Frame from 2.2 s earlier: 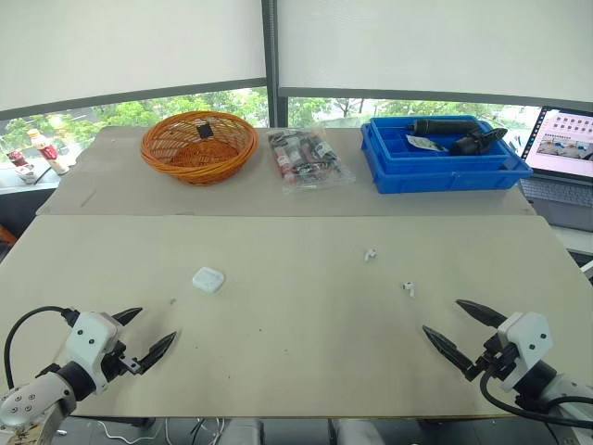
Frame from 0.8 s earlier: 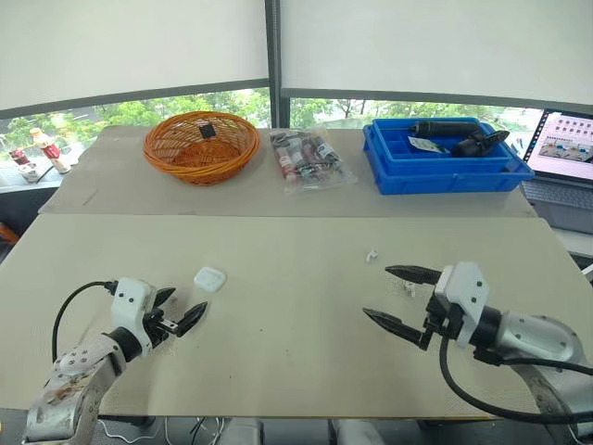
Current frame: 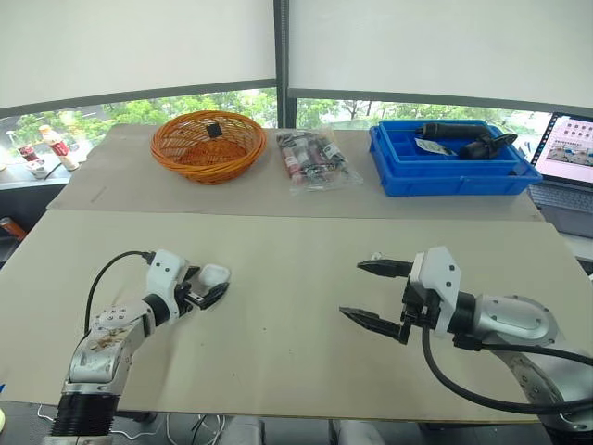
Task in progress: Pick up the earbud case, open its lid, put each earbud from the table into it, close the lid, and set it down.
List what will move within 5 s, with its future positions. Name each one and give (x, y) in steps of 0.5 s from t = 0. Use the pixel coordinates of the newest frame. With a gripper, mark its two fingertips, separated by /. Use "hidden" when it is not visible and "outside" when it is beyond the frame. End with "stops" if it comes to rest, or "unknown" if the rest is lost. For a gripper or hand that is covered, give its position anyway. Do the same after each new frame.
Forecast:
white earbud case: (214, 276) (216, 276) (221, 279) (291, 297) (307, 293) (304, 295) (315, 306) (325, 316) (323, 317) (324, 311) (322, 310)
left gripper: (200, 267)/(229, 282) (204, 267)/(233, 281) (209, 273)/(233, 286) (290, 281)/(297, 314) (309, 275)/(310, 313) (311, 267)/(312, 316) (311, 273)/(313, 324) (313, 295)/(317, 329) (319, 310)/(322, 327) (319, 305)/(324, 323) (318, 304)/(323, 322)
right gripper: (357, 265)/(339, 309) (355, 253)/(337, 296) (357, 257)/(337, 297) (334, 286)/(312, 313) (317, 293)/(299, 307) (312, 295)/(297, 306) (321, 302)/(311, 318) (329, 309)/(326, 327) (327, 308)/(325, 332) (327, 294)/(322, 332) (328, 270)/(322, 312)

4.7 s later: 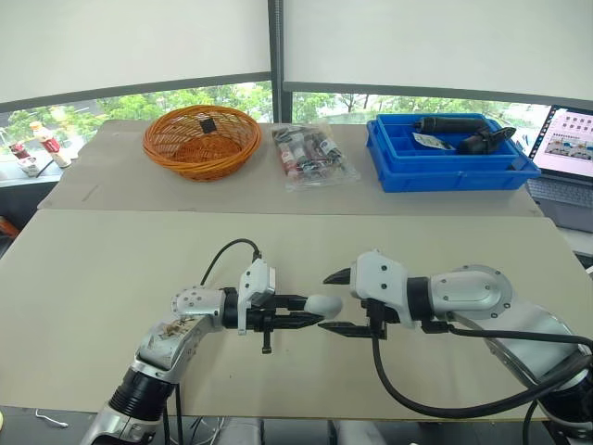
white earbud case: (323, 306) (321, 313) (321, 311) (322, 306) (324, 305) (291, 274) (271, 260) (271, 261) (272, 261) (274, 263) (272, 270)
white earbud: (373, 254) hidden hidden hidden hidden (379, 257) (374, 256) (373, 257) hidden hidden (358, 287)
left gripper: (319, 300)/(324, 318) (317, 306)/(322, 324) (317, 305)/(322, 323) (318, 300)/(323, 317) (319, 304)/(324, 321) (287, 278)/(296, 288) (267, 266)/(278, 273) (267, 267)/(278, 273) (269, 267)/(279, 274) (270, 268)/(280, 275) (268, 276)/(278, 283)
right gripper: (322, 282)/(317, 324) (332, 262)/(326, 304) (341, 267)/(335, 311) (331, 272)/(325, 312) (335, 261)/(327, 302) (427, 286)/(404, 315) (492, 325)/(456, 349) (429, 256)/(389, 271) (408, 248)/(361, 252) (385, 252)/(366, 254) (364, 272)/(357, 279)

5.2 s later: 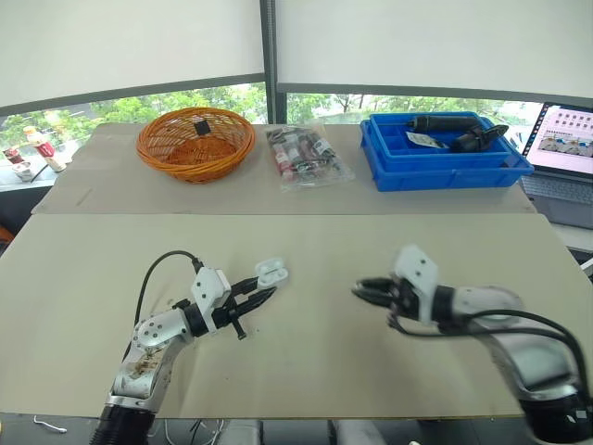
white earbud case: (271, 273) (270, 284) (271, 285) (275, 285) (277, 287) (278, 287) (279, 287) (284, 277) (292, 259) (295, 256) (293, 265)
white earbud: (358, 287) (415, 360) (426, 365) (429, 366) hidden hidden hidden hidden (339, 268) (345, 272) (392, 322)
left gripper: (267, 279)/(277, 287) (266, 289)/(276, 298) (267, 290)/(277, 299) (270, 291)/(280, 300) (272, 292)/(282, 301) (273, 292)/(283, 301) (274, 292)/(284, 301) (279, 282)/(289, 291) (287, 265)/(299, 273) (290, 263)/(302, 270) (288, 270)/(300, 278)
right gripper: (357, 282)/(351, 291) (408, 353)/(410, 366) (417, 359)/(419, 372) (415, 339)/(420, 369) (420, 341)/(428, 376) (424, 346)/(437, 378) (425, 352)/(440, 372) (394, 323)/(395, 333) (340, 264)/(333, 272) (348, 270)/(340, 275) (393, 318)/(387, 327)

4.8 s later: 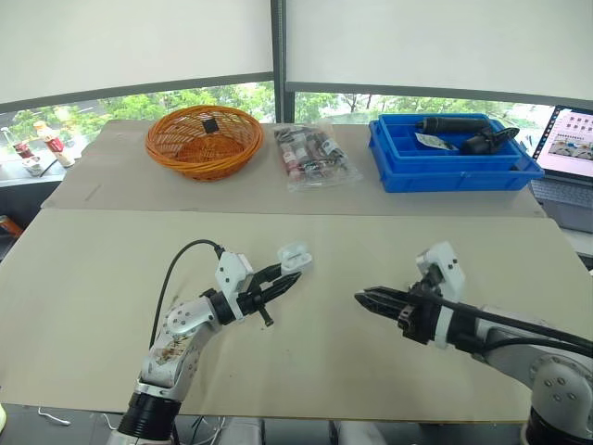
white earbud case: (295, 259) (290, 273) (287, 276) (287, 276) (289, 282) (290, 283) (290, 284) (293, 281) (301, 261) (308, 243) (309, 236)
white earbud: (359, 293) (442, 366) (444, 375) (446, 376) (446, 377) (446, 377) (446, 377) hidden (352, 275) (317, 242) (303, 232)
left gripper: (290, 264)/(302, 272) (285, 279)/(296, 287) (283, 282)/(294, 290) (283, 282)/(294, 290) (284, 286)/(296, 295) (285, 288)/(296, 297) (285, 289)/(296, 298) (288, 285)/(299, 294) (296, 266)/(307, 274) (303, 248)/(314, 256) (305, 242)/(316, 250)
right gripper: (362, 290)/(354, 296) (438, 360)/(435, 373) (438, 369)/(437, 382) (438, 351)/(441, 384) (446, 352)/(450, 389) (443, 355)/(447, 388) (441, 363)/(443, 385) (425, 351)/(424, 364) (353, 270)/(346, 281) (320, 237)/(312, 242) (306, 226)/(297, 230)

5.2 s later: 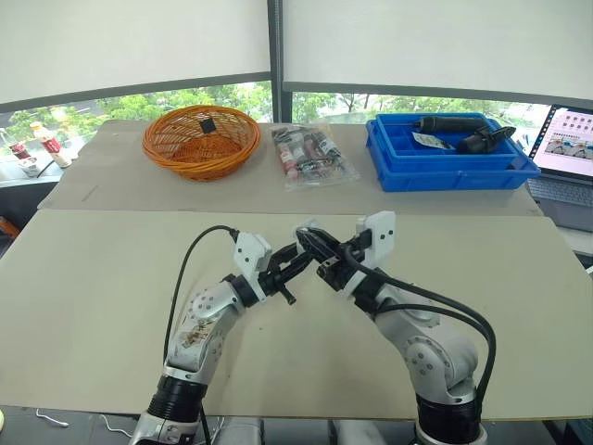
white earbud case: (309, 236) (309, 237) (295, 243) (292, 250) (293, 253) (293, 257) (292, 263) (291, 268) (290, 272) (289, 275) (288, 278)
white earbud: (303, 235) (304, 242) (290, 248) (287, 256) (288, 259) (288, 264) (287, 269) (287, 274) (286, 278) (285, 281) (284, 284)
white earbud: hidden (413, 289) (414, 290) (413, 290) (415, 291) (413, 297) (409, 306) (404, 315) (422, 333) (445, 354) (468, 375)
left gripper: (304, 243)/(316, 250) (304, 244)/(316, 251) (291, 248)/(303, 256) (288, 255)/(299, 263) (289, 258)/(300, 266) (289, 263)/(301, 270) (288, 268)/(300, 275) (287, 273)/(299, 280) (286, 276)/(298, 284) (285, 279)/(297, 287) (284, 283)/(296, 291)
right gripper: (305, 227)/(296, 232) (321, 230)/(289, 242) (420, 274)/(389, 298) (490, 325)/(451, 344) (469, 299)/(429, 314) (435, 283)/(403, 296) (418, 295)/(399, 307) (401, 307)/(395, 319) (414, 327)/(412, 339) (434, 348)/(435, 361) (454, 370)/(459, 384)

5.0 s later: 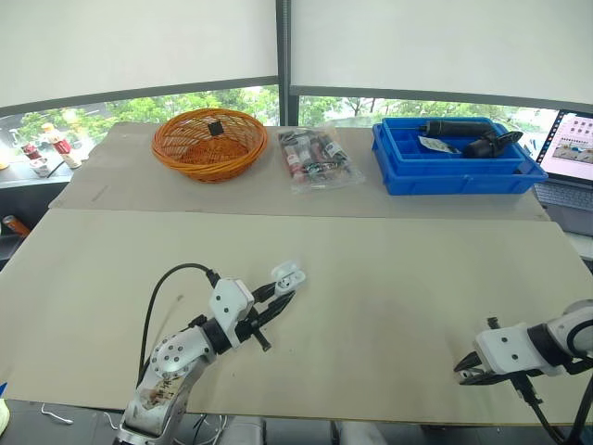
white earbud case: (288, 278) (288, 277) (295, 280) (296, 280) (305, 269) (314, 257) (322, 249) (322, 250) (322, 252) (331, 263) (352, 291)
white earbud: (284, 284) (284, 284) (290, 286) (292, 286) (300, 275) (309, 263) (316, 253) (316, 255) (316, 257) (317, 258) hidden
white earbud: (468, 375) (472, 375) (473, 375) (473, 375) (424, 322) (375, 268) (334, 228) (330, 240) (329, 249) (329, 253) hidden
left gripper: (284, 283)/(296, 291) (284, 283)/(296, 291) (290, 286)/(302, 293) (291, 286)/(303, 294) (300, 274)/(312, 283) (309, 263)/(322, 272) (316, 254)/(329, 263) (317, 255)/(330, 264) (317, 257)/(330, 267) (325, 266)/(336, 278) (347, 288)/(354, 304)
right gripper: (454, 370)/(459, 384) (441, 345)/(456, 385) (468, 348)/(473, 388) (465, 355)/(465, 388) (419, 306)/(416, 329) (374, 256)/(367, 271) (335, 219)/(326, 227) (330, 231)/(321, 239) (351, 226)/(337, 241) (377, 227)/(358, 247) (360, 273)/(353, 281)

